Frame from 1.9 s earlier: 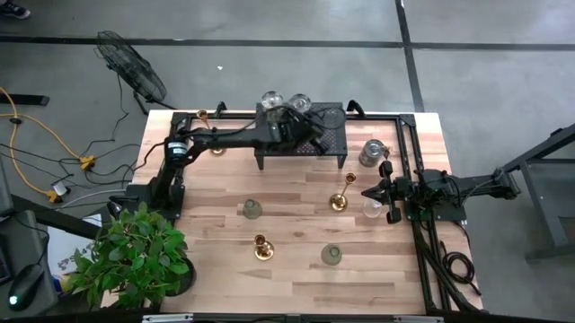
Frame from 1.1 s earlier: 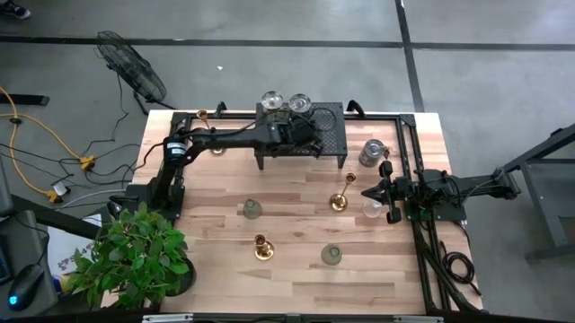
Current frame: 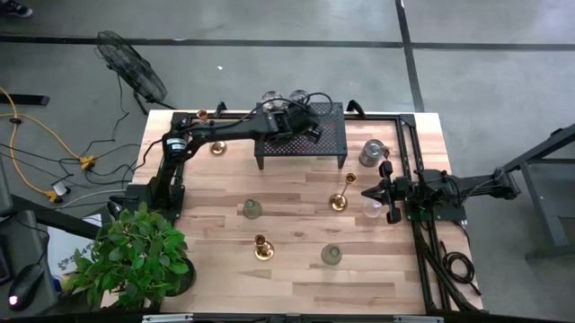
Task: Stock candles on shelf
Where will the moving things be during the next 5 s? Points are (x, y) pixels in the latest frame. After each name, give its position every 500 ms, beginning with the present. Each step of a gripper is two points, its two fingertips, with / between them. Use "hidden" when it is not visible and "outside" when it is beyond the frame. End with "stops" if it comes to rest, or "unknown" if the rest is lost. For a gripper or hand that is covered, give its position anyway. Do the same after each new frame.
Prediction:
robot's left gripper: (302, 116)/(302, 116) (296, 126)/(296, 126) (275, 123)/(276, 123) (270, 114)/(270, 114) (283, 121)/(283, 121) (298, 121)/(298, 121) (302, 119)/(303, 119) (304, 113)/(305, 113) (311, 123)/(311, 123) (323, 151)/(323, 152) (290, 139)/(290, 139)

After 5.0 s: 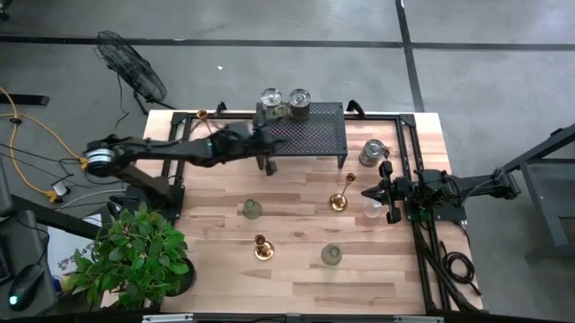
robot's left gripper: (290, 139)/(290, 139) (250, 132)/(250, 133) (246, 144)/(246, 145) (240, 145)/(241, 145) (217, 134)/(225, 138) (201, 130)/(213, 133) (202, 127)/(214, 128) (208, 124)/(219, 126) (208, 122)/(216, 123) (212, 124)/(212, 124) (215, 120)/(216, 120)

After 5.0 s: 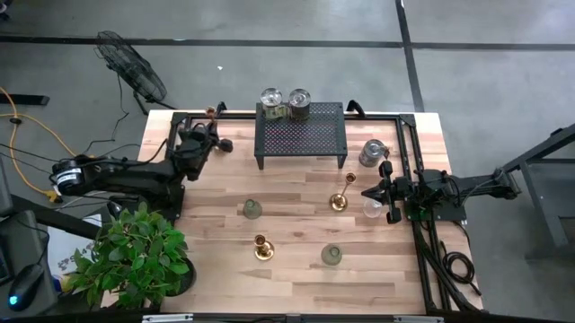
tall brass candlestick: (215, 131) (218, 121) (226, 116) (243, 122) (259, 115) (270, 113) stops
robot's left gripper: (215, 120)/(216, 120) (219, 111)/(220, 111) (226, 105)/(227, 106) (243, 111)/(244, 111) (260, 104)/(261, 105) (271, 102)/(271, 102) (268, 99)/(269, 99) (269, 99)/(270, 99) (269, 99)/(270, 100) (267, 100)/(272, 103) (265, 100)/(276, 108)

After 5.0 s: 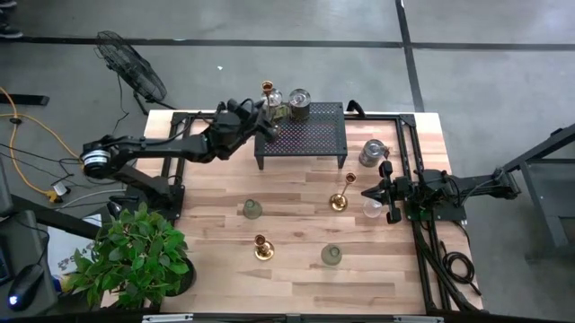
robot's left gripper: (265, 100)/(276, 108) (254, 123)/(262, 135) (243, 148)/(247, 160) (237, 161)/(239, 174) (235, 169)/(235, 181) (235, 168)/(235, 181) (235, 169)/(235, 182) stops
robot's right gripper: (361, 193)/(361, 193) (361, 193)/(361, 193) (361, 193)/(361, 193) (361, 193)/(361, 193) (361, 193)/(361, 193) (361, 193)/(361, 193) (361, 193)/(361, 193) (371, 156)/(371, 156) (389, 135)/(389, 135) (391, 131)/(391, 131) (387, 138)/(387, 138)

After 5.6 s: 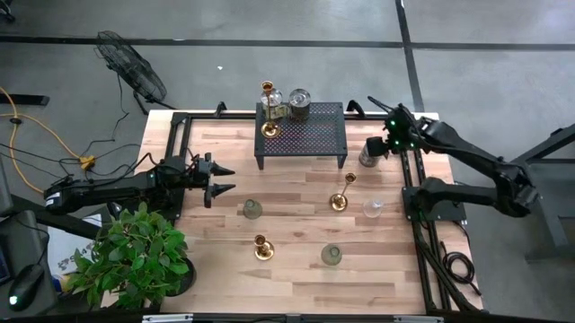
robot's right gripper: (372, 147)/(382, 146) (376, 138)/(387, 135) (377, 144)/(387, 140) (375, 144)/(384, 139) (373, 144)/(381, 138) (370, 142)/(376, 138) stops

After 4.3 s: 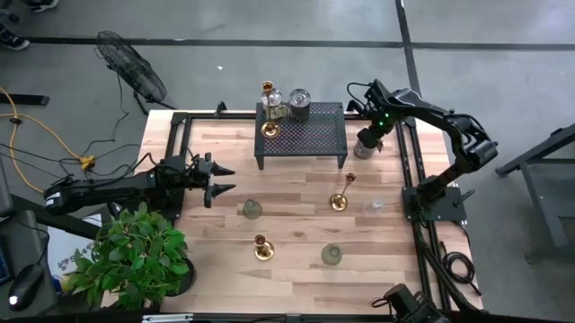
gray candle jar with silver lid: (366, 145) (366, 148) (367, 149) (369, 136) (362, 117) (342, 115) (329, 111) (325, 107) stops
robot's right gripper: (372, 139)/(372, 139) (374, 140)/(374, 140) (376, 140)/(376, 140) (377, 131)/(377, 131) (372, 104)/(372, 104) (347, 103)/(347, 103) (334, 95)/(334, 95) (328, 92)/(328, 92) stops

